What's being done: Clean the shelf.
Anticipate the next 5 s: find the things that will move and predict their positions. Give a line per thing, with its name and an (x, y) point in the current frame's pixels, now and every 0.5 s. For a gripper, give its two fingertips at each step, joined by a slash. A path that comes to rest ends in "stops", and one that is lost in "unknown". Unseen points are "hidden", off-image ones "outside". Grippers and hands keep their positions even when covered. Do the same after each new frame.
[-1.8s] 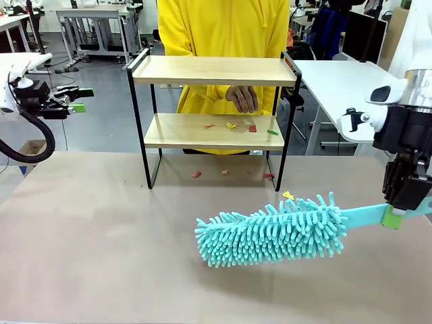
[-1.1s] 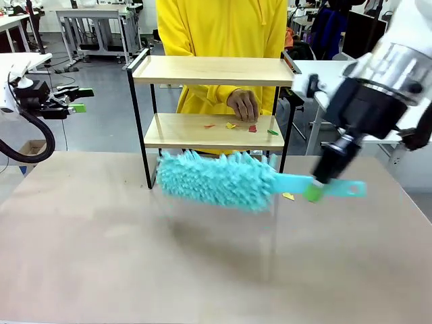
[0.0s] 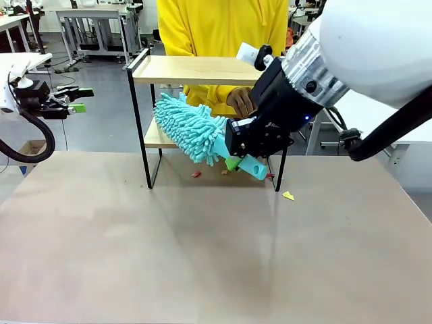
turquoise microfiber duster: (205, 136) (188, 130) (171, 123) (165, 128) (161, 131) (174, 131) (207, 130) (261, 133) (279, 134) (279, 128) (265, 127)
green scrap: hidden hidden hidden hidden (273, 132) (273, 132) hidden hidden (302, 180) stops
right gripper: (229, 169)/(234, 166) (199, 157)/(204, 155) (168, 144)/(173, 144) (158, 152)/(163, 152) (151, 157)/(157, 157) (166, 158)/(171, 158) (203, 160)/(208, 160) (259, 167)/(264, 166) (280, 168)/(285, 167) (283, 160)/(289, 158) (294, 160)/(298, 156)

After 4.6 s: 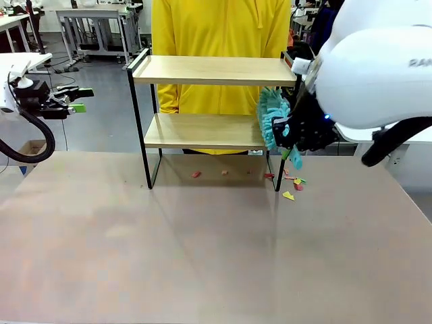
turquoise microfiber duster: (278, 126) (262, 127) (279, 184) (301, 224) (311, 231) (321, 239) (327, 243) stops
right gripper: (283, 158)/(289, 156) (296, 160)/(300, 157) (346, 203)/(346, 198) (383, 235)/(381, 229) (395, 241)/(393, 236) (407, 247)/(404, 242) (414, 251)/(411, 246) stops

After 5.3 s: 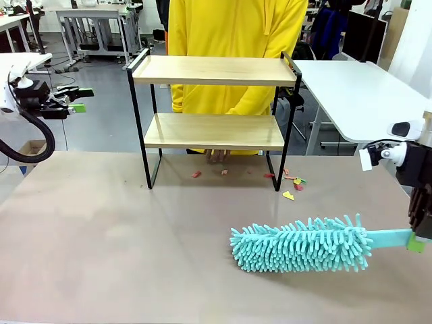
turquoise microfiber duster: (327, 243) (327, 243) (327, 243) (292, 225) (220, 194) (205, 193) (186, 185) (171, 183) (164, 183) stops
right gripper: (414, 251)/(411, 246) (414, 251)/(411, 246) (414, 251)/(411, 246) (363, 240)/(362, 235) (259, 219)/(263, 215) (236, 220)/(241, 217) (206, 215)/(212, 212) (176, 210)/(182, 209) (158, 207)/(164, 207) stops

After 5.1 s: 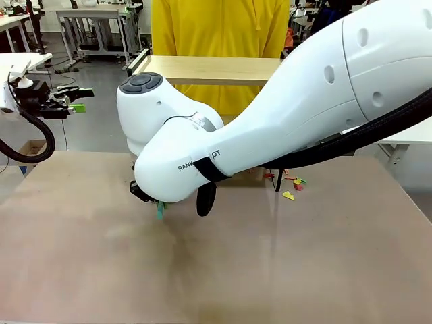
turquoise microfiber duster: (166, 183) (192, 184) (231, 186) (257, 185) (273, 186) (273, 189) (273, 192) (322, 185) (342, 182) (343, 182) (336, 178)
right gripper: (160, 208)/(165, 208) (189, 209)/(194, 209) (233, 215)/(238, 215) (262, 215)/(268, 214) (288, 215)/(293, 213) (309, 213)/(312, 210) (329, 212)/(331, 207) (402, 184)/(400, 179) (431, 172)/(428, 167) (431, 171)/(429, 165) (422, 167)/(420, 162)

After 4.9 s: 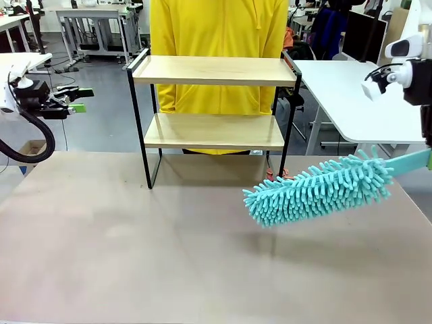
turquoise microfiber duster: (344, 182) (305, 161) (275, 149) (265, 151) (265, 154) (265, 154) (266, 154) (266, 155) (267, 157) (267, 159) (267, 161)
left gripper: (85, 108)/(93, 92) (65, 122)/(76, 103) (70, 146)/(81, 125) (99, 170)/(108, 148) (115, 173)/(122, 150) (160, 171)/(164, 145) (189, 173)/(191, 145) (214, 176)/(215, 146) (222, 172)/(222, 153) (225, 168)/(223, 158) (224, 168)/(223, 159)
right gripper: (431, 169)/(430, 164) (382, 157)/(380, 152) (344, 152)/(341, 147) (331, 157)/(329, 151) (331, 159)/(329, 153) (331, 159)/(329, 153) (331, 158)/(329, 152) (332, 158)/(330, 152) (332, 158)/(330, 152) (332, 159)/(330, 151) (333, 161)/(327, 149)

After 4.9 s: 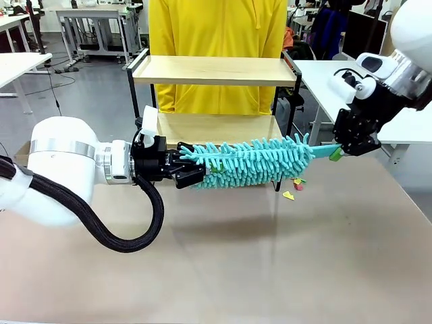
turquoise microfiber duster: (267, 160) (268, 163) (268, 164) (264, 154) (230, 95) (136, 15) (43, 24) (44, 62) (57, 93) (47, 95) (47, 95)
left gripper: (224, 168)/(223, 159) (224, 168)/(223, 159) (224, 168)/(223, 159) (220, 159)/(220, 150) (187, 103)/(185, 97) (93, 21)/(88, 17) (15, 33)/(7, 30) (23, 73)/(15, 70) (41, 101)/(33, 98) (32, 102)/(24, 99) (32, 102)/(24, 99)
right gripper: (332, 160)/(329, 151) (358, 146)/(347, 128) (398, 118)/(382, 98) (410, 129)/(395, 109) stops

